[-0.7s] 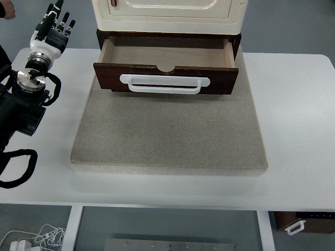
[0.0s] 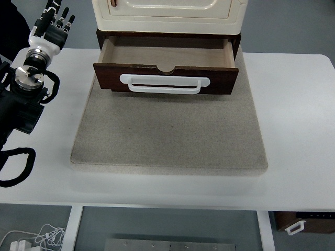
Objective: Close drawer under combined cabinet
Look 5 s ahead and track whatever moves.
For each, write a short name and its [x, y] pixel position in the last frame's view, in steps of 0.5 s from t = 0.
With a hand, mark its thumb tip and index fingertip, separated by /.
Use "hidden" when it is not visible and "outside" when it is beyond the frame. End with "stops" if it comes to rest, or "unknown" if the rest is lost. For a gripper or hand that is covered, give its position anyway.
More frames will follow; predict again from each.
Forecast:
dark wooden drawer with white handle: [166, 66] [166, 66] [166, 66] [166, 66] [166, 66] [166, 66] [166, 66] [166, 66] [166, 66] [166, 65] [167, 58]
black and white robot hand: [52, 10]/[59, 0] outside outside outside outside [202, 86]/[243, 16] [186, 140]/[226, 92] [169, 168]/[205, 136] [165, 157]/[196, 130] [165, 144]/[192, 118] [163, 127]/[187, 101]

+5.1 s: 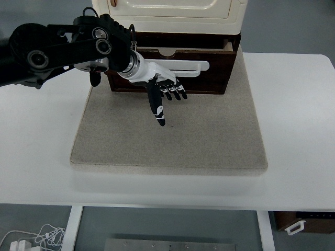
black and white robot hand: [163, 125]/[186, 98] [161, 113]/[181, 87] [160, 104]/[178, 79] [169, 112]/[191, 85] [217, 67]/[246, 36] outside outside outside outside [42, 0]/[52, 0] [50, 6]/[59, 0]

